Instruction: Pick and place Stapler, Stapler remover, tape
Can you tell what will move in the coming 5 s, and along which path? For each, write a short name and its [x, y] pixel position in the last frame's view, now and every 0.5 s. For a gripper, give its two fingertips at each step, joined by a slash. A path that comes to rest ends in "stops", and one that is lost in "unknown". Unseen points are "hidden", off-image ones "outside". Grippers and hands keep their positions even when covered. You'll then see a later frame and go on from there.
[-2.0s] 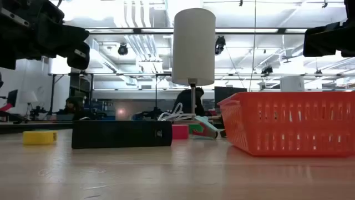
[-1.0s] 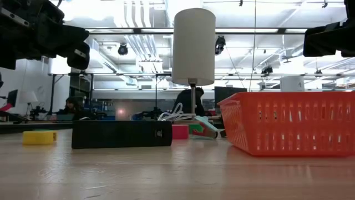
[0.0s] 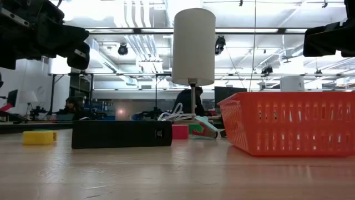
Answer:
robot's right gripper: [315, 39]/[310, 40] [309, 30]/[305, 32] outside [273, 65]/[273, 69] [247, 98]/[255, 104] [241, 114]/[250, 116] [248, 128]/[255, 128] [250, 127]/[252, 127] [267, 97]/[268, 98] outside outside

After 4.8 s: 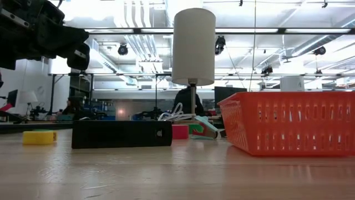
robot's right gripper: outside outside outside outside outside [297, 84]/[295, 85] [263, 94]/[264, 93] [256, 115]/[257, 114] [252, 119]/[254, 119] [252, 125]/[253, 124] [252, 123]/[252, 123]

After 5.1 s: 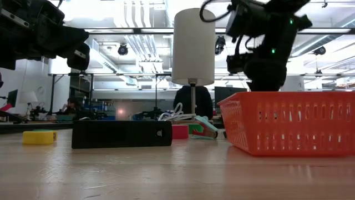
green stapler: hidden [252, 100] [275, 102] [298, 103] [300, 110] [294, 124] [289, 136] [288, 139] stops
robot's right gripper: [252, 119]/[252, 119] [248, 88]/[248, 88] [267, 63]/[267, 63] [287, 88]/[287, 88] [290, 92]/[290, 92] [293, 94]/[292, 96] [262, 65]/[258, 71] [230, 87]/[230, 88] [236, 107]/[236, 107] [238, 118]/[238, 119] [234, 119]/[234, 120]

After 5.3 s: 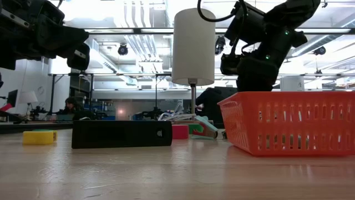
green stapler: [288, 139] [288, 139] [288, 139] [288, 139] [288, 139] [288, 139] [292, 139] [298, 140] stops
black stapler: [235, 134] [233, 133] [231, 130] [228, 104] [251, 96] [270, 99] [267, 108] [266, 127] stops
robot's right gripper: [234, 121]/[234, 122] [235, 130]/[235, 130] [232, 122]/[232, 122] [224, 97]/[225, 97] [249, 56]/[249, 56] [264, 95]/[264, 95] [257, 87]/[255, 89] [214, 64]/[213, 71] [206, 92]/[208, 99] [206, 110]/[208, 117] [205, 118]/[207, 123]

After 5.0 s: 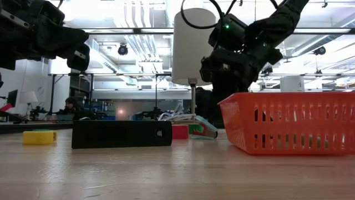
teal and red staple remover: [205, 128] [208, 123] [215, 109] [241, 71] [283, 75] [292, 98] [300, 116] [301, 119] stops
robot's right gripper: [205, 118]/[206, 123] [204, 123]/[204, 124] [213, 103]/[213, 103] [241, 49]/[241, 49] [291, 69]/[291, 69] [298, 81]/[298, 81] [299, 82]/[298, 85] [284, 72]/[280, 80] [234, 68]/[234, 73] [201, 98]/[206, 103] [195, 118]/[202, 120]

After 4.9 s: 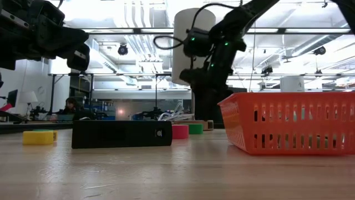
green tape roll: [193, 129] [193, 129] [195, 129] [202, 123] [256, 64] [289, 28] hidden hidden hidden hidden hidden
robot's right gripper: [197, 117]/[204, 120] [196, 124]/[203, 124] [197, 127]/[201, 127] [205, 120]/[206, 120] [233, 84]/[233, 85] outside/[354, 18] outside outside outside outside outside

